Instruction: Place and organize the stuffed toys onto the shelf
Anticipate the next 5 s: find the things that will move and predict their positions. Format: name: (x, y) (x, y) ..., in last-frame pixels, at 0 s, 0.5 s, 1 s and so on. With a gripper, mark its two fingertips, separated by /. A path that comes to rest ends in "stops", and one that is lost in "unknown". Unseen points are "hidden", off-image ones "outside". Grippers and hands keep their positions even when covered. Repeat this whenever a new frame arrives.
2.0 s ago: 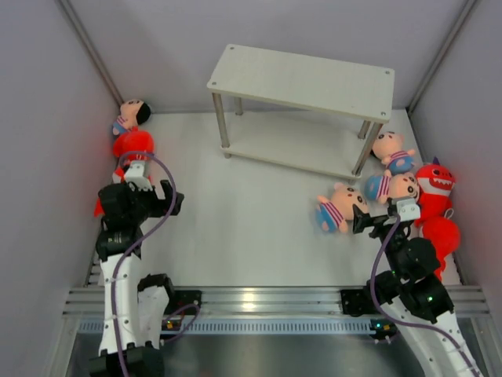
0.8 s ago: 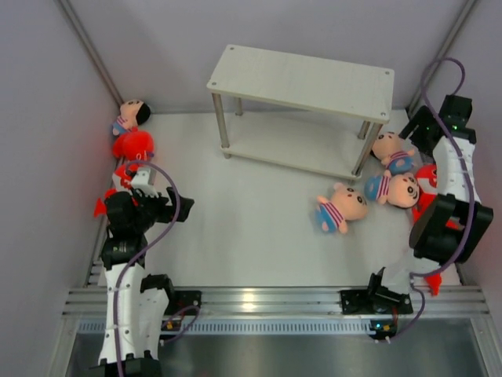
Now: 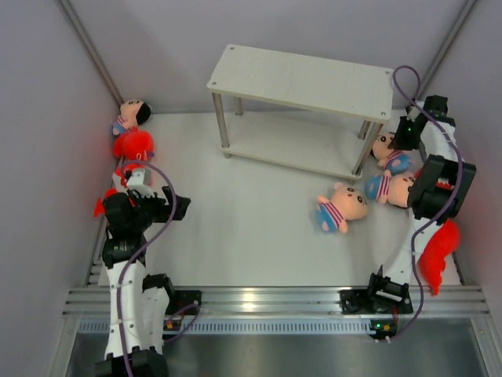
boy doll in striped shirt: (390, 152) (445, 72) (388, 28) (348, 59) (353, 70) (361, 64) (370, 56) (372, 58) (363, 66) (355, 75) (360, 73)
robot's right gripper: (388, 148)/(390, 149) (435, 90)/(436, 90) (386, 24)/(387, 24) (344, 68)/(345, 68) (353, 80)/(354, 80) (352, 87)/(353, 87) (363, 58)/(364, 58) (371, 67)/(372, 68) (354, 63)/(366, 70) (355, 50)/(380, 59) (417, 57)/(423, 60)

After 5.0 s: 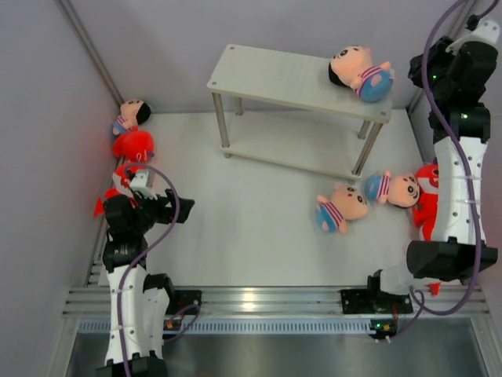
boy doll in striped shirt: (360, 73) (355, 72) (332, 75) (330, 75) (330, 75) (333, 75) (354, 79) (356, 74) stops
robot's left gripper: (170, 198)/(193, 200) (170, 198)/(193, 200) (170, 198)/(193, 200) (170, 198)/(193, 200) (170, 198)/(193, 200) (170, 198)/(193, 200) (171, 198)/(193, 200) (171, 198)/(194, 200) (171, 198)/(194, 201) (162, 195)/(188, 199) (139, 203)/(168, 205)
robot's right gripper: (412, 60)/(418, 62) (381, 89)/(384, 90) (357, 94)/(361, 95) (374, 61)/(400, 66) (335, 65)/(359, 66) (344, 73)/(345, 73) (371, 80)/(371, 80) (369, 72)/(375, 83) (393, 61)/(413, 76) (360, 189)/(377, 201) (339, 221)/(354, 233)

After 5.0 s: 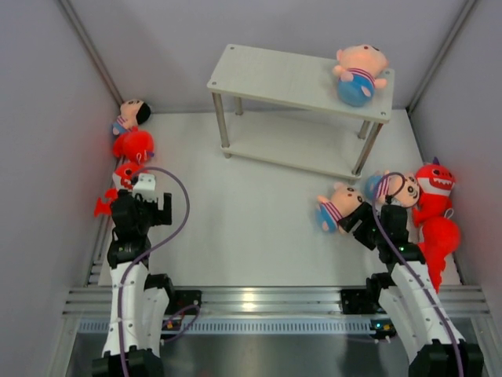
boy doll in striped shirt: (341, 207) (341, 202) (344, 176) (282, 69) (297, 57) (292, 52) (280, 59) stops
robot's right gripper: (339, 221)/(354, 233) (342, 219)/(343, 220) (349, 188)/(349, 188) (305, 94)/(306, 93) (299, 45)/(299, 44) (292, 52)/(293, 52) (286, 75)/(286, 75) (300, 73)/(302, 72) (297, 64)/(310, 61) (347, 46)/(373, 44) (365, 81)/(386, 88)

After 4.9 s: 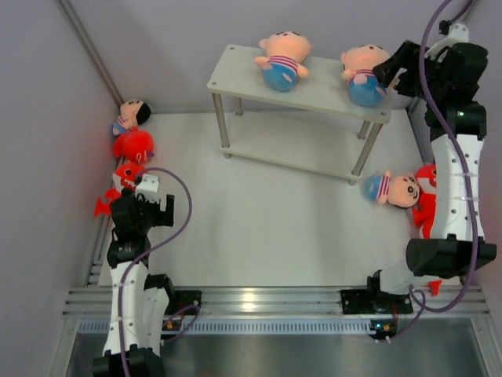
boy doll in striped shirt: (366, 75) (361, 70) (353, 66) (358, 67) stops
red shark plush: (122, 187) (122, 187) (122, 187) (122, 187) (122, 187) (122, 187) (127, 187) (131, 187) (136, 189) (177, 186) (242, 182)
robot's left gripper: (144, 202)/(172, 206) (144, 202)/(172, 206) (144, 202)/(172, 206) (144, 202)/(172, 206) (145, 203)/(172, 207) (124, 190)/(153, 195) (111, 200)/(139, 202) (106, 195)/(128, 207) (121, 206)/(121, 206) (157, 197)/(158, 197) (230, 200)/(230, 200)
robot's right gripper: (374, 69)/(399, 75) (361, 72)/(377, 78) (346, 69)/(369, 76) (373, 46)/(406, 47) (407, 133)/(442, 146) (391, 194)/(420, 211) (391, 185)/(420, 201) (382, 180)/(411, 194) (382, 175)/(411, 190) (358, 179)/(383, 185) (360, 185)/(385, 191)

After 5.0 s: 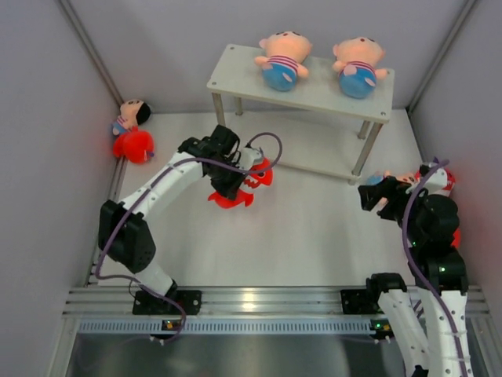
red shark plush: (247, 182) (260, 160) (263, 163) (263, 162) (263, 161) (267, 157) (267, 154) (271, 168) (277, 180) (286, 166) (320, 140)
robot's left gripper: (233, 198)/(233, 198) (249, 176)/(249, 177) (254, 176)/(255, 177) (254, 178)/(254, 178) (256, 182)/(257, 182) (263, 179)/(264, 179) (264, 176)/(264, 176) (259, 171)/(269, 173) (251, 166)/(266, 171) (242, 156)/(257, 163) (232, 155)/(248, 164)
robot's right gripper: (361, 186)/(386, 191) (365, 188)/(391, 194) (357, 192)/(379, 195) (303, 197)/(321, 194) (254, 201)/(271, 199) (252, 184)/(265, 186) (256, 179)/(261, 181) (264, 178)/(268, 179) (285, 188)/(287, 189) (293, 182)/(294, 182) (321, 154)/(323, 154)

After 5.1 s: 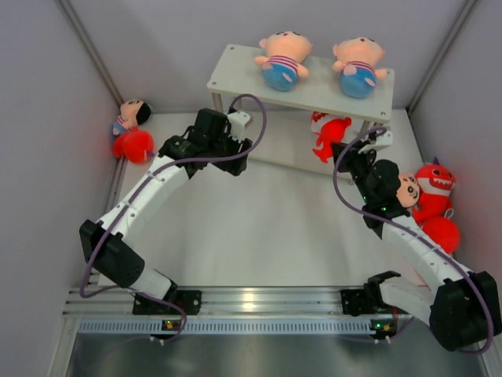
red shark plush: (329, 132) (326, 141) (327, 143) stops
red shark plush: (438, 250) (438, 250) (438, 250) (438, 250) (438, 250) (437, 249) (437, 244) (444, 216) (446, 153) (383, 145) (280, 176)
robot's left gripper: (230, 158)/(245, 167) (229, 158)/(244, 166) (227, 157)/(242, 165) (228, 158)/(243, 167) (223, 171)/(237, 181) (224, 172)/(237, 183) (223, 171)/(236, 184) (222, 172)/(236, 185) (223, 171)/(236, 184) (225, 168)/(237, 184) (227, 156)/(236, 189)
robot's right gripper: (333, 142)/(335, 142) (328, 155)/(329, 155) (319, 159)/(330, 164) (325, 155)/(341, 162) (364, 189)/(392, 203) (428, 221)/(446, 249) (425, 236)/(438, 253) (446, 222)/(446, 223) (445, 164)/(446, 165) (383, 152)/(384, 152) (296, 175)/(296, 175)

